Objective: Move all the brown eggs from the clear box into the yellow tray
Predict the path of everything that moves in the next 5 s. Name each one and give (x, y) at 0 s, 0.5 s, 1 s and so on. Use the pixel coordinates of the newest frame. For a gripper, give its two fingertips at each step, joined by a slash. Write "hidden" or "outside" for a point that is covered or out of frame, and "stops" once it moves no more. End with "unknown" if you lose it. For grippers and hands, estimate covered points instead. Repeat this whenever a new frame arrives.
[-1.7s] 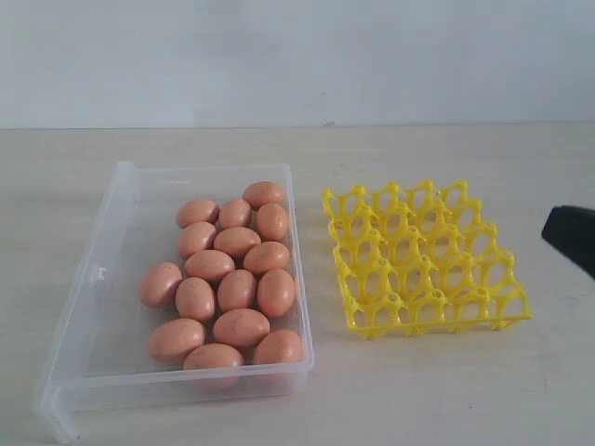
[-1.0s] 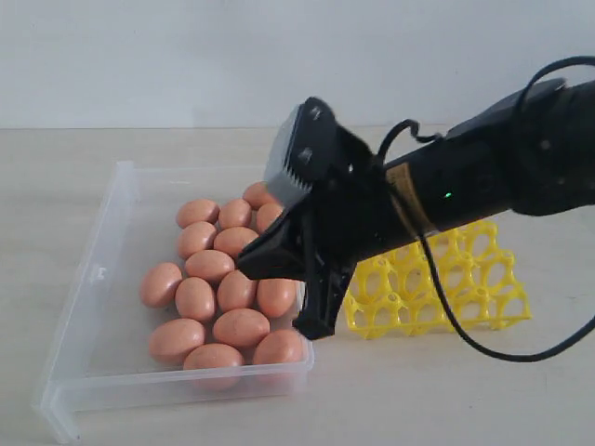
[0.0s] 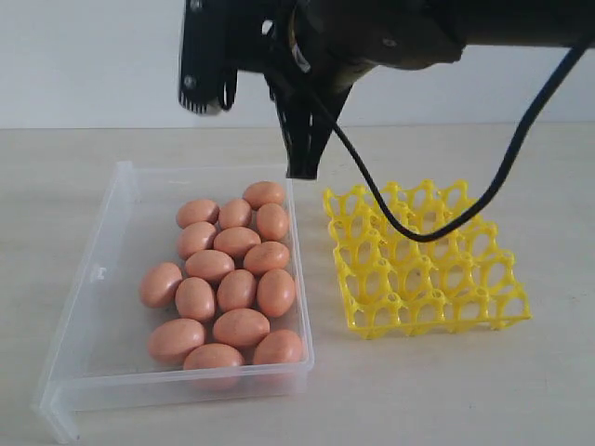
brown egg: (241, 328) (241, 328) (241, 328) (242, 329) (243, 329) (237, 327) (230, 325) (183, 242) (210, 155) (313, 130) (337, 168)
brown egg: (236, 242) hidden hidden hidden hidden hidden hidden (236, 229) stops
brown egg: (276, 293) (276, 293) (276, 293) (276, 293) (276, 293) (276, 293) (276, 293) (266, 292) (261, 291) (264, 292) (269, 296)
brown egg: (197, 214) (197, 214) hidden hidden hidden hidden (199, 210) (178, 202) hidden (181, 199) (181, 199)
brown egg: (235, 215) hidden hidden hidden hidden hidden hidden hidden hidden (228, 201) (228, 201)
brown egg: (196, 240) (196, 240) (196, 240) (196, 240) (196, 240) hidden hidden hidden (178, 221) stops
brown egg: (209, 266) (209, 266) (209, 266) (208, 266) (207, 266) hidden hidden hidden (203, 242) stops
brown egg: (160, 284) (160, 284) (160, 284) (160, 284) (160, 284) (158, 284) (155, 284) (122, 282) (132, 275) (139, 269) (139, 269)
brown egg: (195, 300) (195, 300) (195, 300) (195, 300) (195, 300) (194, 298) (192, 296) (157, 254) (161, 251) (167, 248) (167, 248)
brown egg: (237, 291) (237, 291) hidden hidden hidden hidden hidden (231, 271) (232, 273) (235, 275) (240, 278)
brown egg: (177, 340) (177, 340) (176, 340) (176, 339) (175, 338) (174, 336) (174, 333) (159, 343) (168, 341) stops
brown egg: (213, 365) (213, 365) (212, 365) (210, 366) (209, 366) (204, 367) stops
brown egg: (278, 354) (278, 354) (278, 354) (278, 354) (278, 354) (278, 354) (278, 354) (264, 350) (258, 347) (267, 350) (273, 352)
robot's right gripper: (290, 91)/(290, 91) (254, 257)/(256, 255) (219, 301)/(244, 271) (230, 324)/(219, 287) (225, 351)/(227, 314) (235, 348)/(240, 312) (222, 349)/(229, 315) (161, 257)/(190, 235) (185, 167)/(221, 158) (304, 132)/(330, 126) (327, 187)/(345, 172)

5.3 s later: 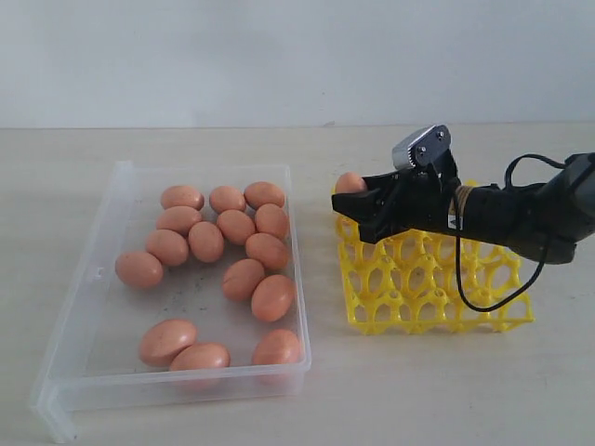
yellow egg tray: (427, 259) (434, 262) (436, 259) (437, 254) (436, 252) (436, 252) (436, 251) (436, 250) (437, 266) (438, 275) (438, 275)
brown egg: (351, 190) (355, 190) (356, 186) (358, 183) (359, 184) (363, 186) (365, 185) (365, 182) (358, 199) (353, 209) hidden
robot's right gripper: (334, 201)/(353, 187) (345, 198)/(365, 184) (333, 200)/(354, 186) (339, 198)/(365, 183) (340, 191)/(367, 176) (337, 174)/(365, 158) (363, 173)/(363, 173) (373, 200)/(373, 200) (349, 238)/(349, 238) (353, 178)/(353, 178) (326, 209)/(326, 209)

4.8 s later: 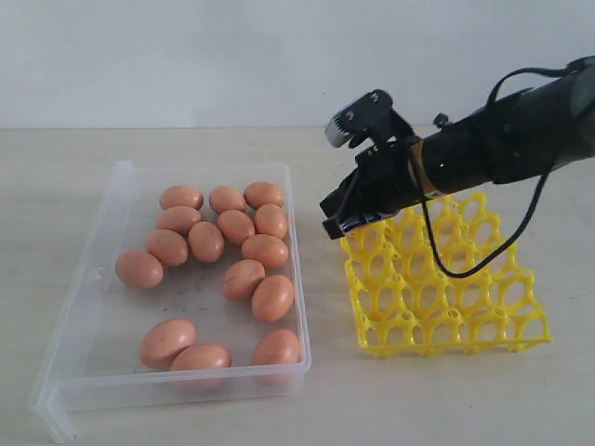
brown egg: (272, 298) (272, 298) (272, 298) (272, 298) (272, 298) (272, 298) (272, 298) (272, 298) (272, 298) (250, 301) (247, 303)
brown egg: (244, 280) (244, 280) (244, 280) (244, 280) (244, 280) (244, 280) (244, 280) (244, 280) (244, 280) (233, 275) (233, 271)
robot's right gripper: (325, 207)/(325, 207) (332, 192)/(332, 192) (322, 136)/(322, 136) (430, 69)/(430, 69) (526, 102)/(526, 102) (331, 165)/(331, 165) (271, 280)/(295, 264) (239, 262)/(286, 257) (230, 277)/(280, 278) (227, 295)/(275, 297) (221, 280)/(266, 275)

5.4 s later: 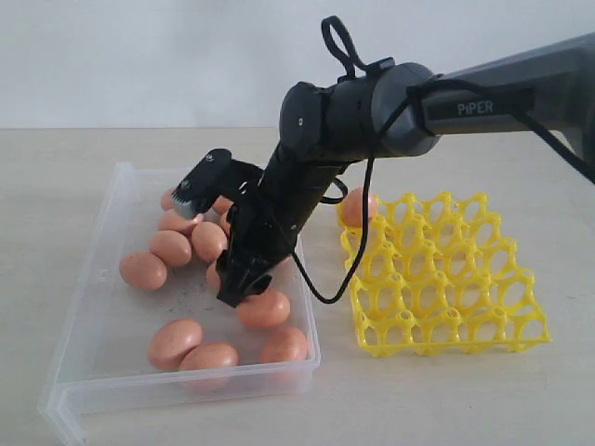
clear plastic box: (189, 286) (189, 286) (189, 286) (189, 286) (189, 286) (196, 287) (205, 289) (214, 290) stops
brown egg: (238, 227) hidden hidden hidden hidden hidden hidden (253, 230) stops
brown egg: (263, 308) (264, 306) (270, 303) (280, 302) (281, 303) (286, 308) (293, 315) (299, 321) stops
brown egg: (180, 222) (180, 222) (180, 222) (180, 222) hidden hidden hidden (194, 226) stops
brown egg: hidden hidden (270, 251) (270, 251) (270, 251) (275, 251) (283, 251) (290, 251) (292, 251) (292, 254) (286, 253)
brown egg: (209, 242) hidden hidden (209, 242) (209, 242) (213, 242) (218, 243) stops
brown egg: (143, 270) (143, 270) (143, 270) (143, 270) (143, 270) (148, 272) (154, 274) (160, 276) stops
brown egg: (170, 248) (170, 248) (170, 248) hidden (170, 248) (174, 249) (180, 251) (185, 253) stops
brown egg: (230, 273) hidden hidden (245, 285) (240, 282) (256, 282) (277, 283) (297, 284) stops
brown egg: (175, 343) (175, 343) (175, 343) (175, 343) (175, 343) (182, 345) (192, 347) (201, 349) stops
brown egg: (208, 365) (208, 365) (208, 365) (208, 365) (208, 365) (217, 366) (227, 368) (238, 369) stops
brown egg: (284, 352) (284, 352) (284, 352) (284, 352) (284, 352) (290, 354) (298, 357) (307, 360) stops
robot's right gripper: (227, 298)/(248, 263) (208, 316)/(205, 270) (192, 301)/(210, 258) (186, 270)/(225, 241) (200, 267)/(251, 260) (211, 253)/(254, 237) (271, 279)/(284, 237) (278, 239)/(305, 208) (276, 263)/(297, 230) (274, 275)/(293, 243) (271, 265)/(287, 239)

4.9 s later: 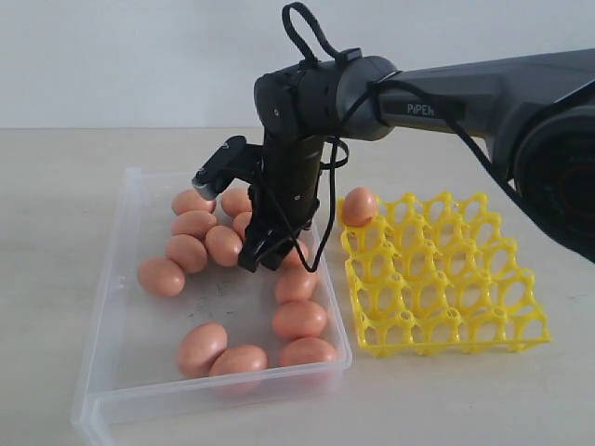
yellow egg tray: (438, 275) (438, 275) (438, 275) (438, 275) (438, 275) (439, 276) (447, 276) (457, 273) stops
brown egg: (359, 207) (359, 207) (359, 207) (359, 207) (359, 207) (361, 208) (366, 208) (371, 207) (372, 206) (375, 205) hidden
brown egg: (252, 230) (244, 209) (307, 180) (394, 173) (414, 188) (399, 193) (400, 200) (405, 199) (406, 200) (410, 203) hidden
brown egg: (299, 320) (304, 304) (308, 296) (308, 298) (306, 300) (306, 300) (306, 300) (306, 300) (306, 300) (305, 300) (298, 303)
brown egg: (193, 203) (184, 202) stops
brown egg: (194, 226) (185, 226) (178, 225) stops
brown egg: (288, 254) (284, 259) (275, 257) (265, 251) stops
brown egg: (223, 244) (217, 243) (214, 229) (214, 216) stops
brown egg: (296, 285) (291, 271) (291, 263) (293, 266) stops
brown egg: (201, 349) (206, 343) (213, 337) stops
brown egg: (238, 369) (246, 358) (252, 353) stops
brown egg: (307, 360) (314, 343) (317, 334) (316, 336) stops
robot's right gripper: (271, 265)/(287, 239) (221, 210)/(248, 193) (263, 155)/(298, 148) (413, 180)/(437, 176) (395, 198)/(417, 190) (388, 203)/(411, 195) (386, 205)/(409, 197) (391, 206)/(415, 198) (388, 200)/(419, 191) (388, 160)/(415, 153) (305, 268)/(305, 267)

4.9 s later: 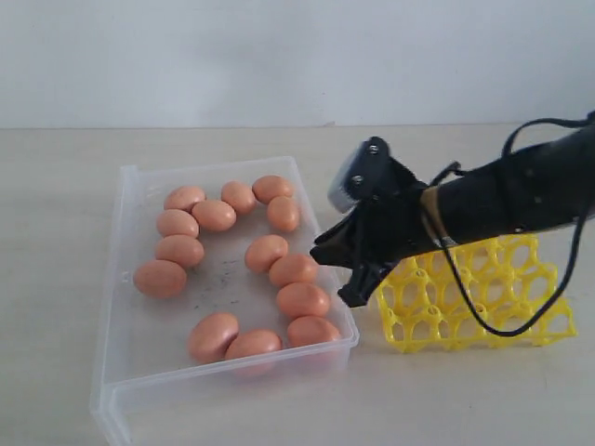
brown egg: (303, 301) (289, 304) (290, 302) (292, 304) (292, 304) (290, 304) (281, 259) (306, 183) (405, 174) (471, 179) (452, 188)
brown egg: (284, 214) hidden (278, 220) (288, 225) (288, 225) hidden hidden hidden (287, 223) stops
brown egg: (266, 252) hidden (266, 252) (268, 253) (270, 248) (269, 248) (261, 241) (250, 231) (252, 232) stops
brown egg: (293, 270) hidden (295, 271) (295, 272) (295, 271) (295, 271) hidden (295, 257) stops
robot's right gripper: (319, 262)/(322, 256) (256, 259)/(265, 221) (344, 114)/(362, 87) (360, 204)/(360, 204) (322, 274)/(325, 238) (284, 319)/(287, 281) (268, 304)/(279, 271) (273, 189)/(306, 176) (408, 174)/(440, 176) (436, 182)/(462, 187) (437, 191)/(465, 191)

